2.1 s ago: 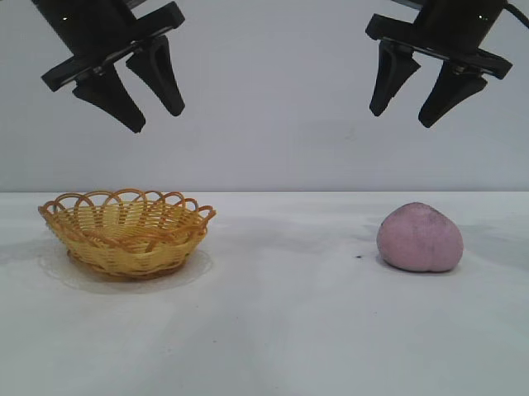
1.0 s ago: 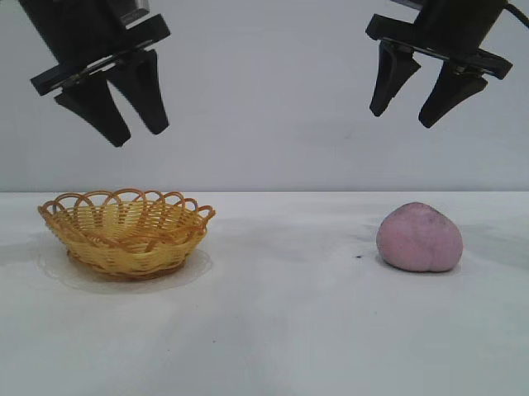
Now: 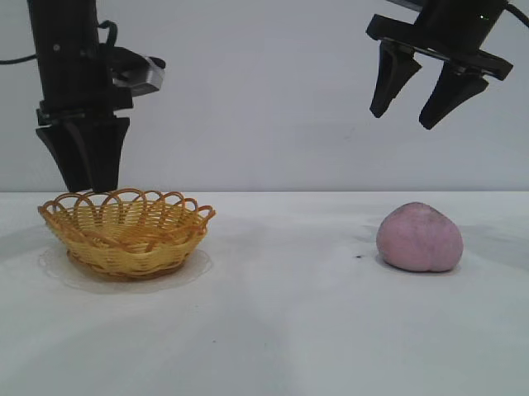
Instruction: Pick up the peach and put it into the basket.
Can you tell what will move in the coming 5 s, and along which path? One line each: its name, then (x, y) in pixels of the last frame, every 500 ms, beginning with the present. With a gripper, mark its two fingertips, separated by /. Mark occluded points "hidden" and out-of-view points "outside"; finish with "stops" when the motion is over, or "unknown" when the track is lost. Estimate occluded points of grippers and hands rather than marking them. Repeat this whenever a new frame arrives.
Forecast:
yellow wicker basket: (126, 233) (130, 229) (152, 197) (203, 148) (245, 184) (251, 225) (251, 233) stops
left gripper: (76, 191)/(103, 192) (73, 208)/(97, 213) (88, 174)/(98, 174) (116, 138)/(129, 134) (145, 190)/(158, 182) (155, 234)/(169, 224) (145, 240)/(194, 211) (91, 213)/(167, 185) (29, 157)/(95, 158) (0, 157)/(1, 158) outside

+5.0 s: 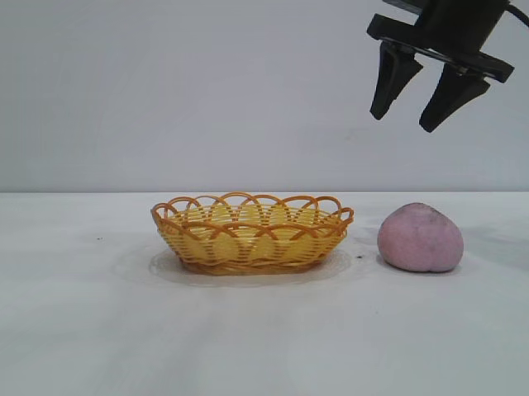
right gripper: (376, 118)/(427, 130) (377, 119)/(427, 131) (380, 121)/(430, 132) (380, 122)/(430, 133) (381, 122)/(431, 133) (384, 118)/(433, 129) (396, 99)/(444, 114) (405, 98)/(446, 114) (401, 144)/(446, 151) (406, 151)/(456, 156) (411, 203)/(454, 205)

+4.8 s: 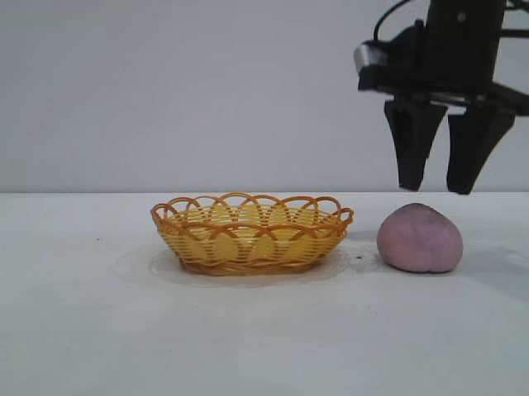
pink peach: (420, 238) (420, 239) (403, 189) (302, 121) (264, 190) (265, 214) (265, 223) stops
right gripper: (409, 190)/(459, 194) (414, 226)/(444, 225) (402, 173)/(418, 168) (305, 104)/(321, 100) (263, 173)/(279, 169) (237, 180)/(287, 186) (284, 158)/(339, 158) (375, 142)/(425, 136) (477, 126)/(515, 121) (511, 73)/(527, 70) outside

